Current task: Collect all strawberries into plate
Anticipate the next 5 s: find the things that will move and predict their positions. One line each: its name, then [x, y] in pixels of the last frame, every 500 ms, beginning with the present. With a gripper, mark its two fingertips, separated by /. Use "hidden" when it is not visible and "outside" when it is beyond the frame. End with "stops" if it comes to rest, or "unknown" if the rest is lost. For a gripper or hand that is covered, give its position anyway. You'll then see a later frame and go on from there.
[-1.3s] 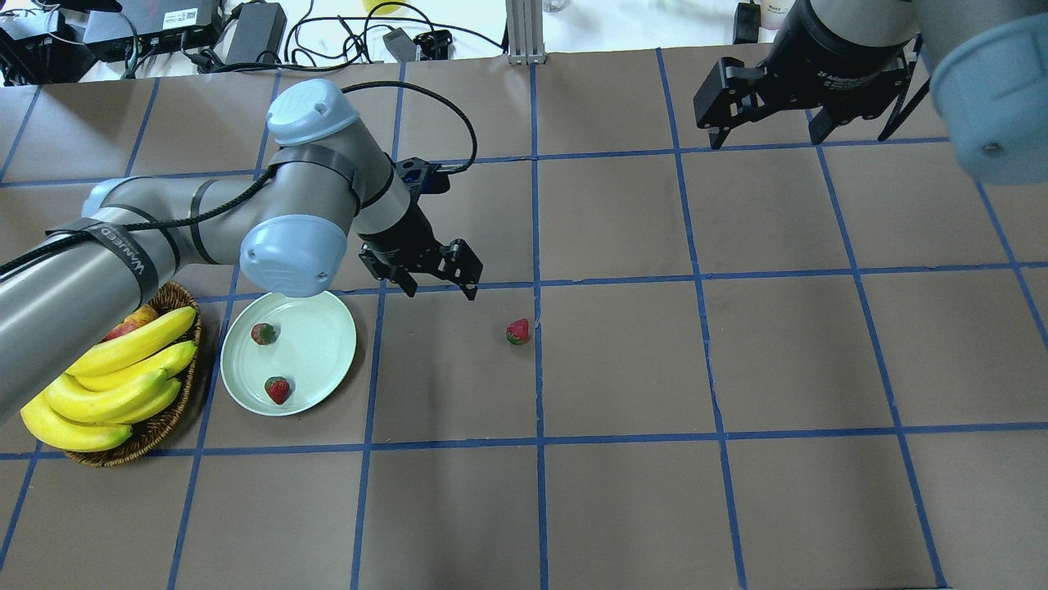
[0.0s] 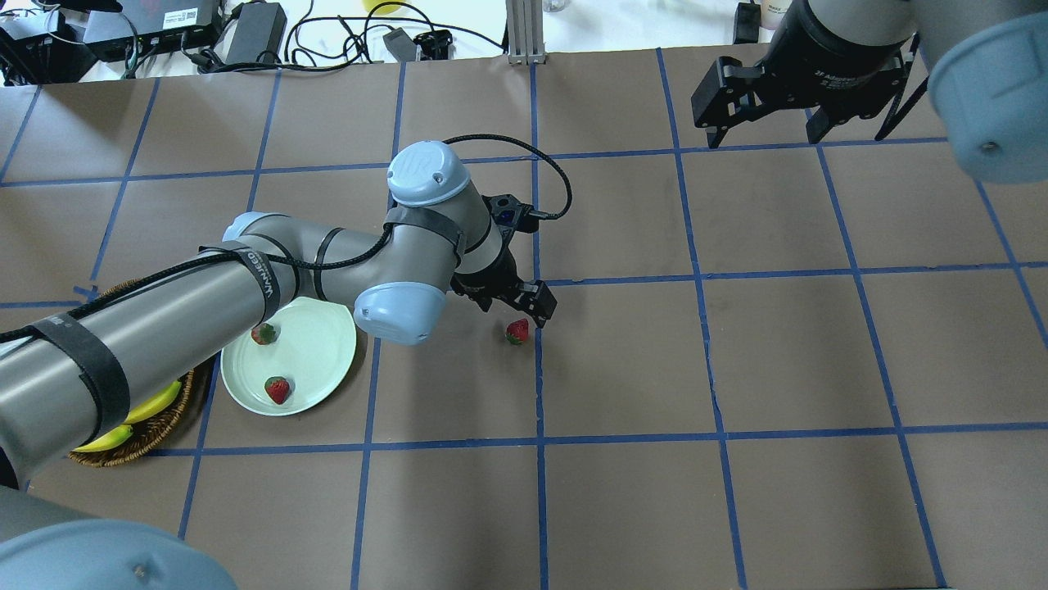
red strawberry: [518, 331] [518, 331] [517, 330] [508, 303] [403, 262] [286, 287] [299, 304] [311, 316] [320, 316] stops
robot's left gripper: [489, 307]/[540, 321] [494, 320]/[540, 335] [509, 329]/[528, 335] [502, 300]/[519, 305] [394, 255]/[412, 259] [282, 285]/[300, 285] [268, 313]/[288, 311] [232, 276]/[287, 270] [150, 204]/[222, 199] [122, 194]/[210, 189] [176, 186]/[266, 176]

